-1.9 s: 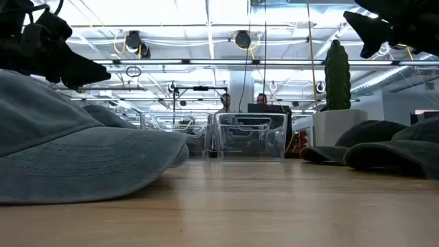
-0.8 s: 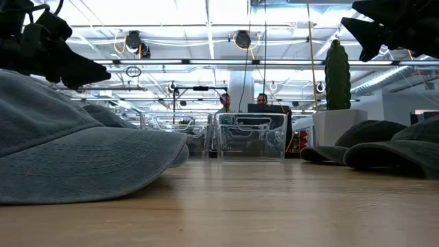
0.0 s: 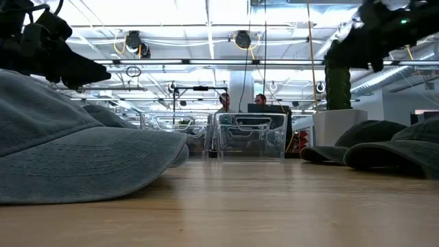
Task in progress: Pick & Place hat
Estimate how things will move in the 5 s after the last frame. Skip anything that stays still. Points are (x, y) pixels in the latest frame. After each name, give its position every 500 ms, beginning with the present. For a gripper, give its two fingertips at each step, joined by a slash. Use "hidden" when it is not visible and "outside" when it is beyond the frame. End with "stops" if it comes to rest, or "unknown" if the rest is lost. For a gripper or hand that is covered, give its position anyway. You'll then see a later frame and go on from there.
dark green baseball cap: (357, 143) (357, 143) (357, 143) (342, 144) (340, 144) (339, 144) (339, 144) (337, 141) (326, 112) (283, 73) (287, 132)
robot's right gripper: (324, 62)/(329, 68) (393, 99)/(403, 95) (396, 120)/(406, 112) (357, 140)/(366, 137) (344, 127)/(354, 126) (344, 117)/(353, 119) (356, 138)/(364, 135) (353, 139)/(353, 139) (323, 79)/(323, 79) (292, 45)/(292, 45) (286, 111)/(286, 111)

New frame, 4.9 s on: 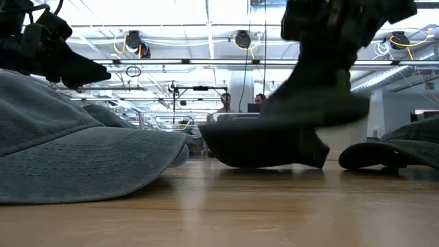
dark green baseball cap: (288, 129) (281, 146) (281, 146) (281, 146) (281, 146) (281, 146) (268, 147) (262, 147) (254, 147) (247, 148) (246, 148)
dark gray baseball cap: (403, 146) (403, 146) (403, 146) (406, 147) (411, 149) (416, 150) stops
robot's right gripper: (285, 99)/(285, 99) (280, 94)/(281, 103) (300, 112)/(314, 136) (311, 135)/(323, 155) (309, 169)/(309, 170) (303, 172)/(303, 172) (274, 117)/(274, 117) (310, 188)/(310, 188) (270, 150)/(270, 150) (272, 140)/(271, 139) (296, 180)/(278, 149)

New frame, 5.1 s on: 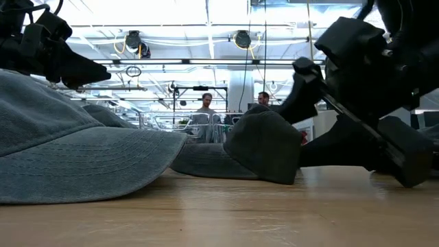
dark green baseball cap: (246, 148) (244, 149) (238, 135) (236, 126) (236, 126) (231, 142) (231, 143) (230, 141) (230, 142) (243, 110) (251, 71)
robot's right gripper: (296, 182)/(276, 148) (293, 183)/(276, 150) (265, 124)/(270, 99) (264, 81)/(274, 57) (263, 67)/(270, 40) (282, 142)/(274, 113) (270, 162)/(266, 136) (252, 134)/(252, 113) (251, 132)/(251, 126) (244, 105)/(244, 104) (258, 12)/(258, 12)

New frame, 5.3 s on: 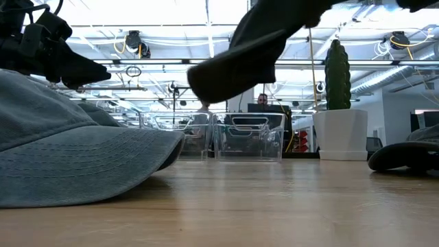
dark green baseball cap: (250, 48) (265, 67) (259, 93) (254, 106) (254, 110) (251, 115) (248, 118) (246, 113) (250, 119) stops
robot's right gripper: (260, 8)/(260, 8) (263, 37)/(263, 37) (248, 67)/(248, 67) (239, 83)/(239, 83) (237, 87)/(237, 87) (230, 97)/(231, 94) (224, 88)/(230, 78) (234, 83)/(242, 73) (237, 93)/(246, 83) (270, 86)/(279, 75) (279, 107)/(289, 106)

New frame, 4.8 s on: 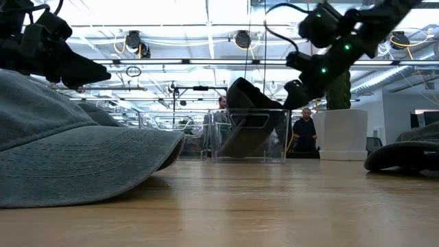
dark green baseball cap: (250, 119) (249, 118) (247, 117) (243, 114) (241, 113) (245, 117) (248, 121) (247, 125) (244, 127) (246, 125) (246, 124)
robot's right gripper: (283, 111)/(293, 106) (275, 108)/(284, 109) (267, 109)/(275, 111) (262, 99)/(263, 100) (260, 71)/(260, 71) (260, 53)/(260, 53) (267, 86)/(267, 86) (272, 99)/(272, 99) (264, 106)/(265, 106) (266, 93)/(278, 90) (273, 94)/(281, 100)

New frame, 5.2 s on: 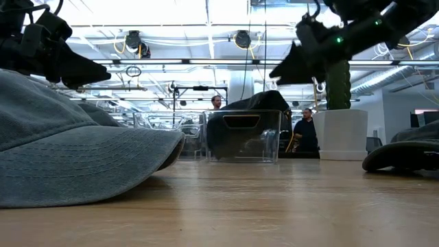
dark green baseball cap: (246, 124) (246, 124) (246, 124) (248, 126) (251, 125) (248, 125) (244, 126) (240, 126) (239, 122) (244, 120) (237, 117)
clear plastic bin: (242, 136) (242, 136) (242, 136) (242, 136) (242, 136) (239, 136) (236, 136) (233, 136) stops
clear plastic bin: (169, 136) (169, 136) (169, 136) (169, 136) (169, 136) (167, 136) (164, 136) (160, 136) stops
robot's right gripper: (270, 76)/(277, 83) (270, 89)/(275, 89) (279, 107)/(288, 115) (273, 115)/(282, 124) (280, 116)/(289, 123) (273, 115)/(281, 125) (264, 106)/(270, 118) (258, 115)/(258, 116) (250, 99)/(250, 99) (266, 93)/(266, 93) (250, 105)/(250, 105)

